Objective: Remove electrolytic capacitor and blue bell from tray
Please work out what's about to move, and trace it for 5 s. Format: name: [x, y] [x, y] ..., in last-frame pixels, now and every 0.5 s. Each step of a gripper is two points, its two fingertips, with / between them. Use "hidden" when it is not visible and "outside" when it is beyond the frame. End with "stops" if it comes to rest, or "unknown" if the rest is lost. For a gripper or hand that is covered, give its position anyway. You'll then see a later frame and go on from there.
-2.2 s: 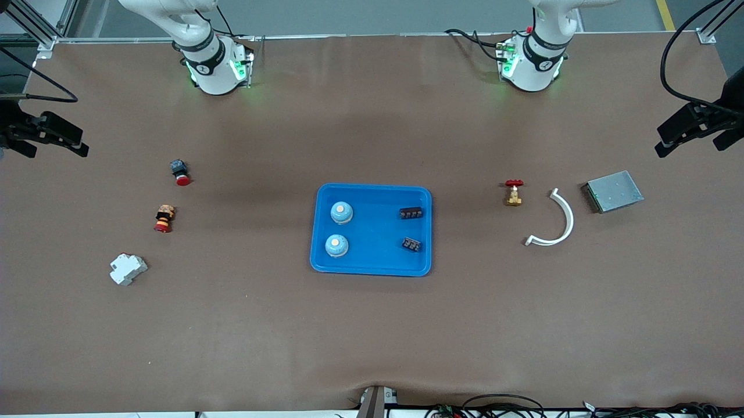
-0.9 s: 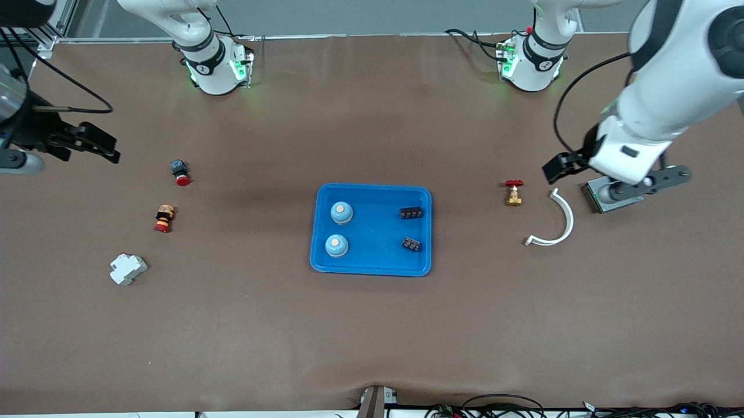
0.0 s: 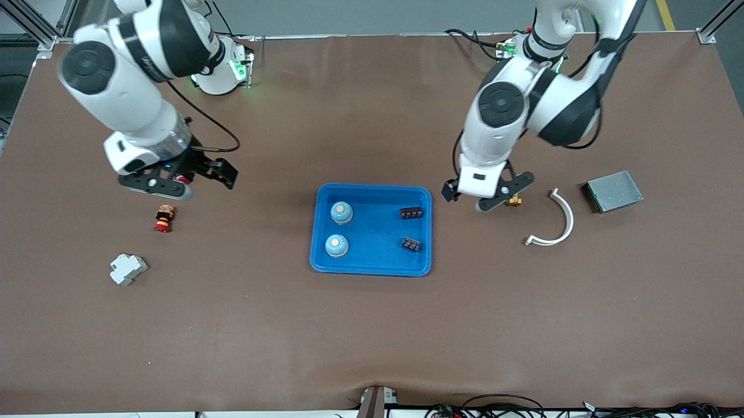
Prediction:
robot's left gripper: [455, 198]/[485, 179] [426, 211]/[445, 186] [417, 223]/[425, 194] [412, 230]/[416, 201] [407, 224]/[410, 202] [407, 221]/[409, 212] [440, 232]/[442, 221] [508, 233]/[510, 222] [524, 223]/[527, 212] [535, 209]/[540, 200] [541, 220]/[546, 211]
robot's right gripper: [195, 178]/[232, 185] [252, 181]/[285, 190] [292, 189]/[323, 197] [309, 197]/[340, 206] [318, 209]/[347, 218] [325, 211]/[352, 220] [330, 207]/[357, 216] [330, 209]/[358, 219] [335, 214]/[354, 220] [335, 204]/[356, 211] [291, 214]/[316, 213]

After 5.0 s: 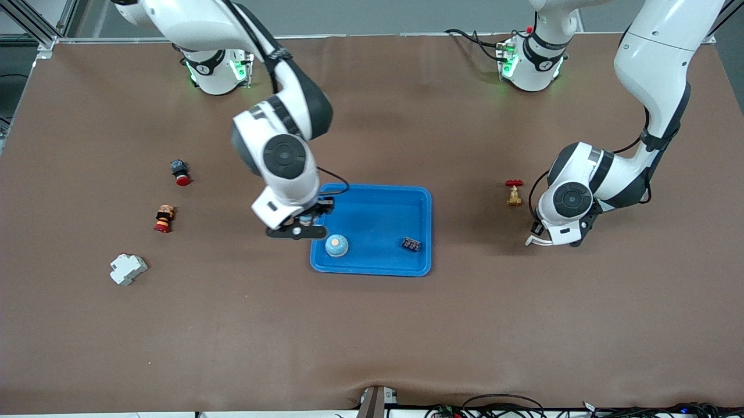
light blue bell: hidden [246, 209] [210, 202] [196, 213] [192, 217] [195, 216] stops
robot's left gripper: [541, 219]/[546, 211] [532, 238]/[546, 214] [475, 256]/[484, 226] [423, 268]/[429, 238] [407, 259]/[411, 233] [406, 250]/[408, 238] [408, 254]/[409, 244] [463, 268]/[465, 257] [533, 274]/[538, 262] [587, 265]/[593, 255] [580, 260]/[587, 251]
robot's right gripper: [294, 213]/[318, 213] [226, 205]/[251, 200] [197, 205]/[220, 198] [178, 216]/[200, 207] [183, 224]/[203, 216] [183, 222]/[205, 214] [186, 220]/[214, 208] [214, 214]/[243, 208] [265, 208]/[296, 206] [293, 232]/[324, 236] [312, 244]/[342, 249]

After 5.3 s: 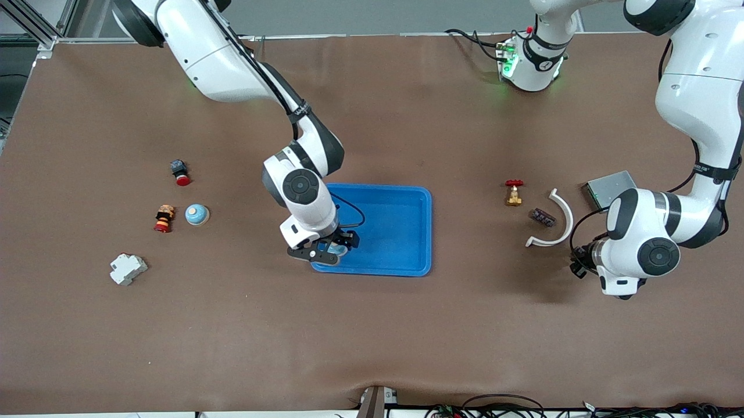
light blue bell: [336, 245] [336, 245] [336, 245] [336, 245] [336, 245] [308, 259] [258, 273] [218, 273] [199, 266] [190, 261] [187, 259]
robot's left gripper: [577, 261]/[586, 250] [579, 278]/[600, 253] [611, 264]/[643, 240] [645, 252]/[687, 233] [674, 221]/[720, 207] [653, 176]/[704, 165] [668, 134]/[721, 127] [681, 125]/[736, 120] [678, 127]/[733, 123] [670, 138]/[724, 135] [670, 138]/[724, 135]
robot's right gripper: [319, 242]/[349, 247] [321, 241]/[350, 247] [323, 243]/[352, 249] [328, 246]/[348, 250] [329, 243]/[348, 249] [306, 250]/[328, 252] [248, 273]/[271, 270] [201, 276]/[222, 270] [185, 272]/[205, 264] [178, 265]/[198, 257] [174, 264]/[194, 256]

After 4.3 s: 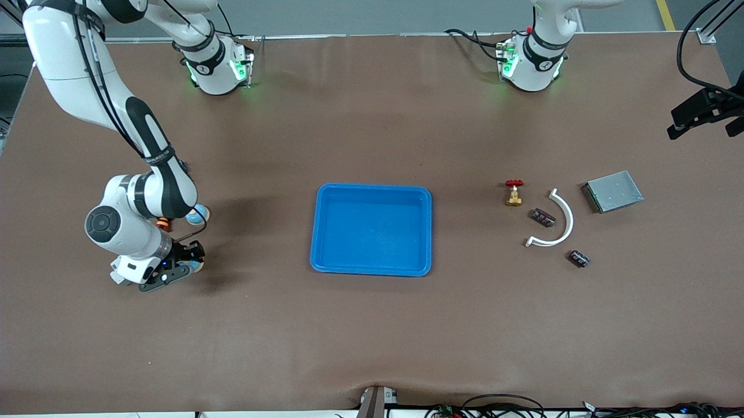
robot's right gripper: [179, 268]/[199, 260] [176, 264]/[195, 256] [174, 264]/[193, 256] [168, 266]/[197, 253] [160, 261]/[190, 249] [143, 246]/[175, 237] [106, 211]/[143, 206] [66, 202]/[110, 197] [25, 172]/[76, 169] [25, 153]/[78, 152] [25, 157]/[77, 156]

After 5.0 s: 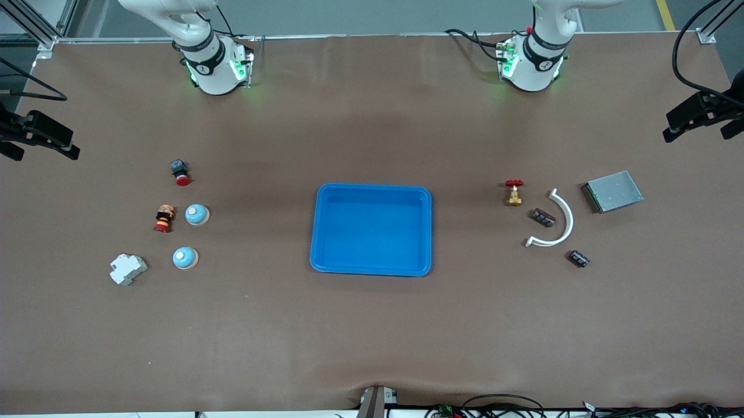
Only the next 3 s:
robot's right gripper: [25, 157]/[77, 155] [22, 165]/[73, 165] [25, 168]/[75, 167] [31, 169]/[81, 168] stops

